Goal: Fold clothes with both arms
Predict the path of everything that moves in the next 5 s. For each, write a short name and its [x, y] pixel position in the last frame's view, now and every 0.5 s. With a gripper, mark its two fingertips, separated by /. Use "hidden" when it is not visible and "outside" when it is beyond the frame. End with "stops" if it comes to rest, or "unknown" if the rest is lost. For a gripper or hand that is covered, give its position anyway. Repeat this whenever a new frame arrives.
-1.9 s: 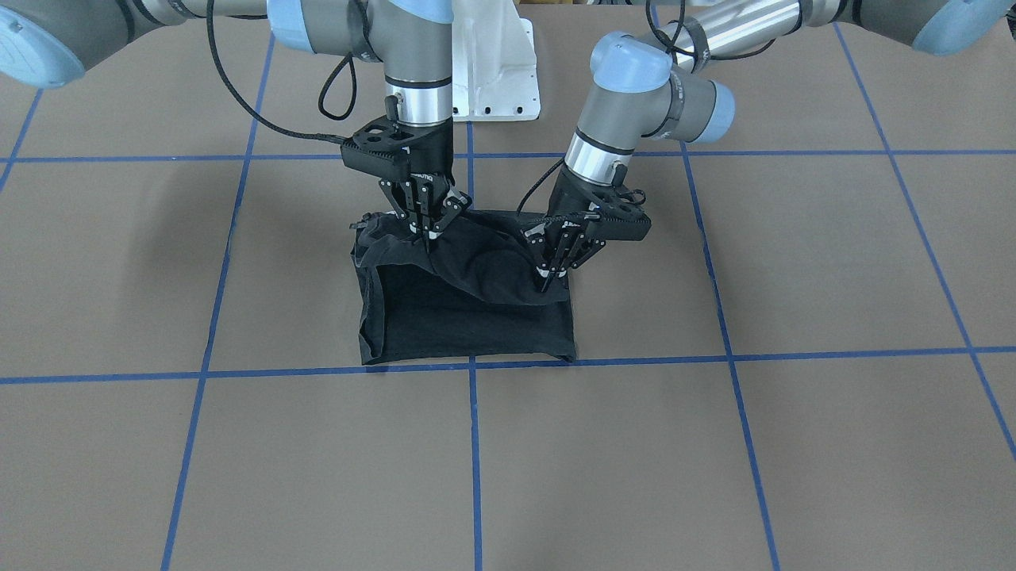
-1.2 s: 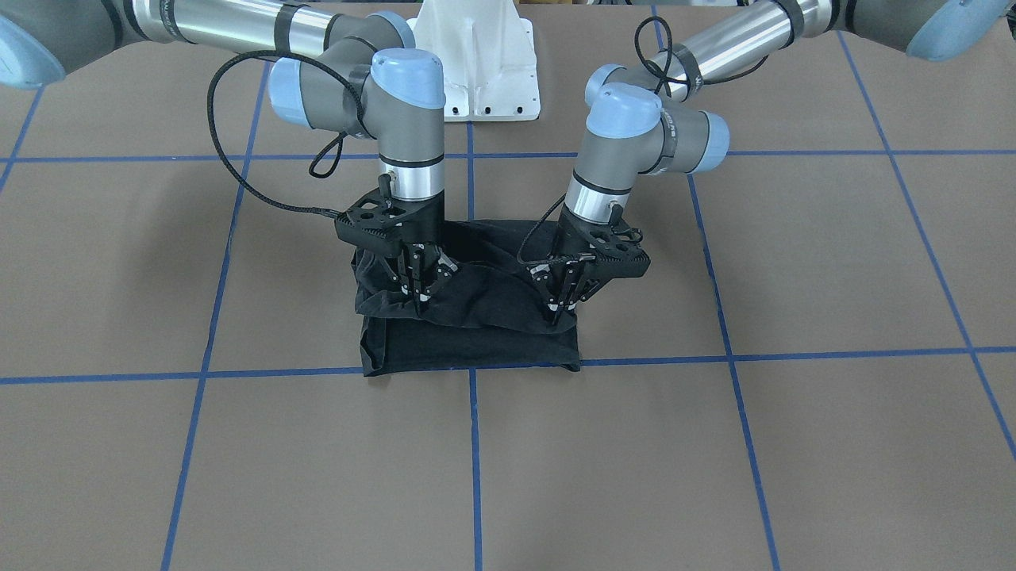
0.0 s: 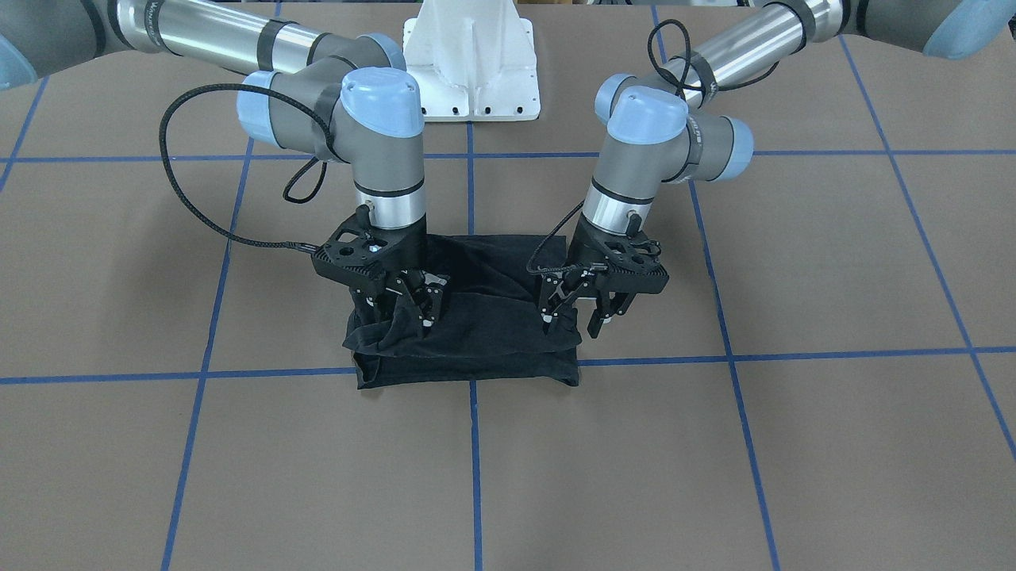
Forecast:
robot's left gripper: [586, 336]/[552, 335] [622, 341]/[564, 332] [626, 342]/[568, 332] [627, 339]/[567, 329] [636, 319]/[578, 307] [641, 310]/[584, 298] [642, 307]/[585, 294] [719, 280]/[654, 266] [905, 267]/[829, 251] outside/[1006, 250] outside
robot's right gripper: [420, 335]/[386, 322] [466, 292]/[411, 278] [473, 266]/[443, 261] [449, 286]/[449, 286] [440, 357]/[440, 357] [427, 434]/[427, 434] [429, 435]/[427, 434] [369, 402]/[324, 393] [190, 326]/[116, 323] outside outside

